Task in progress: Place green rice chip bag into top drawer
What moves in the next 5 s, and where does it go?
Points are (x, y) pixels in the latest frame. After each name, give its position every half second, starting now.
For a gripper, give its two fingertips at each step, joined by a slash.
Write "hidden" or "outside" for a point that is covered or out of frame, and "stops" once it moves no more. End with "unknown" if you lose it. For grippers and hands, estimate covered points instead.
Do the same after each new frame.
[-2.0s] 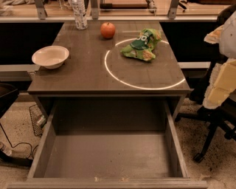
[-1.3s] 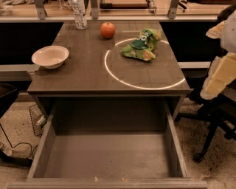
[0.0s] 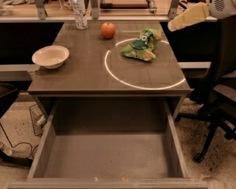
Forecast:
robot gripper with yellow fingers: (170, 27)/(208, 5) (168, 29)/(204, 10) (159, 38)/(197, 21) (150, 45)/(191, 34) (146, 43)/(190, 39) (143, 38)/(187, 38) (136, 23)/(178, 33) (125, 19)/(165, 33) (117, 33)/(156, 42) (124, 40)/(158, 47) (131, 42)/(152, 46)

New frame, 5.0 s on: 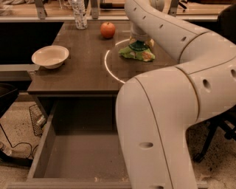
green rice chip bag: (139, 47) (139, 46) (139, 46) (139, 46) (139, 46) (136, 41) (132, 36) (151, 36) (159, 48) (162, 66) (165, 85)
robot gripper with yellow fingers: (131, 42)/(152, 46) (131, 43)/(151, 46) (132, 43)/(150, 45) (133, 43)/(149, 45) (133, 43)/(149, 45) (129, 37)/(145, 40) (125, 32)/(140, 34) (143, 32)/(157, 33) (150, 45)/(163, 45) (152, 64)/(165, 63) (154, 83)/(166, 82)

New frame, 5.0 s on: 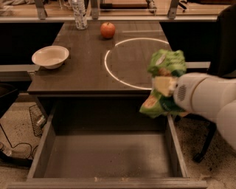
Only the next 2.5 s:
green rice chip bag: (165, 85) (166, 115) (158, 131) (150, 137) (148, 138) (147, 139)
robot gripper with yellow fingers: (154, 83)/(166, 82) (155, 113)/(166, 111) (147, 130)/(159, 127) (141, 136)/(152, 133) (139, 137)/(150, 134) (137, 137)/(148, 135)

